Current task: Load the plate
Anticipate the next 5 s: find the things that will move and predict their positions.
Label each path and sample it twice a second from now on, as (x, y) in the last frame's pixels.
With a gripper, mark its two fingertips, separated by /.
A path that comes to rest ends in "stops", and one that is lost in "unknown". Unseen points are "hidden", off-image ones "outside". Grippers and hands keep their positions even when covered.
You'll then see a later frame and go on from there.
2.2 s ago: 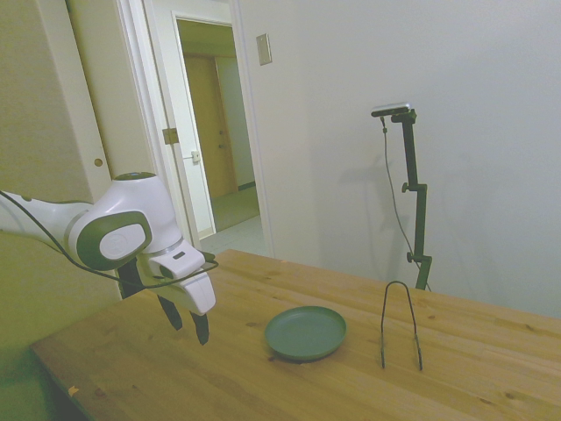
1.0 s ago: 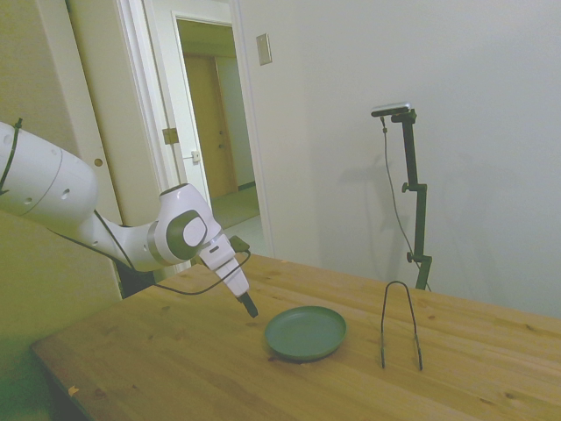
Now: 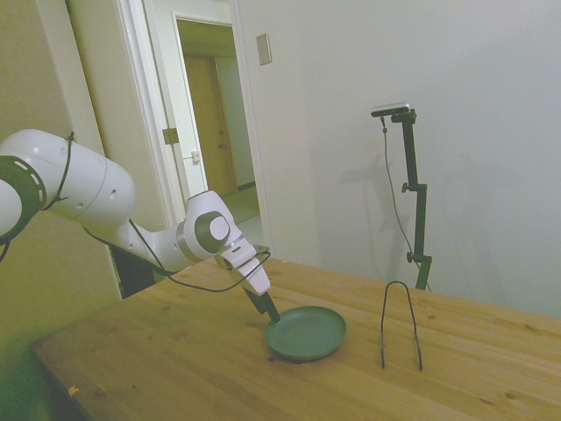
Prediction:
green plate: (305, 333) (304, 333) (304, 332) (302, 332) (294, 336) (285, 336) (267, 313) (255, 285) (251, 281) (262, 277) (296, 267)
gripper: (276, 317)/(264, 309) (278, 320)/(265, 314) (277, 322)/(269, 319) (275, 324)/(272, 323) (276, 322)/(276, 322) (269, 308)/(269, 308) (252, 277)/(252, 277) (243, 247)/(243, 247) (240, 245)/(240, 245) (241, 244)/(241, 244) (282, 228)/(282, 228)

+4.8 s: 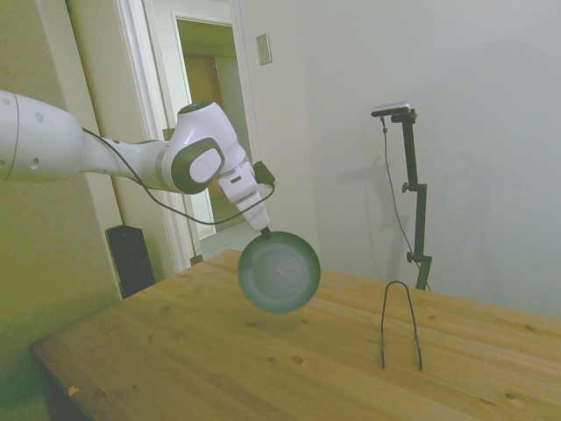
green plate: (280, 272) (318, 265) (347, 267) (366, 273) (384, 277) (401, 281) (405, 287) (406, 294) (405, 303) (408, 307) (406, 308)
gripper: (265, 235)/(265, 235) (309, 222)/(309, 222) (334, 222)/(334, 222) (347, 226)/(347, 226) (373, 227)/(373, 227) (396, 233)/(396, 233) (401, 237)/(401, 237) (398, 248)/(398, 248) (396, 257)/(396, 257) (399, 260)/(399, 260) (401, 263)/(399, 256)

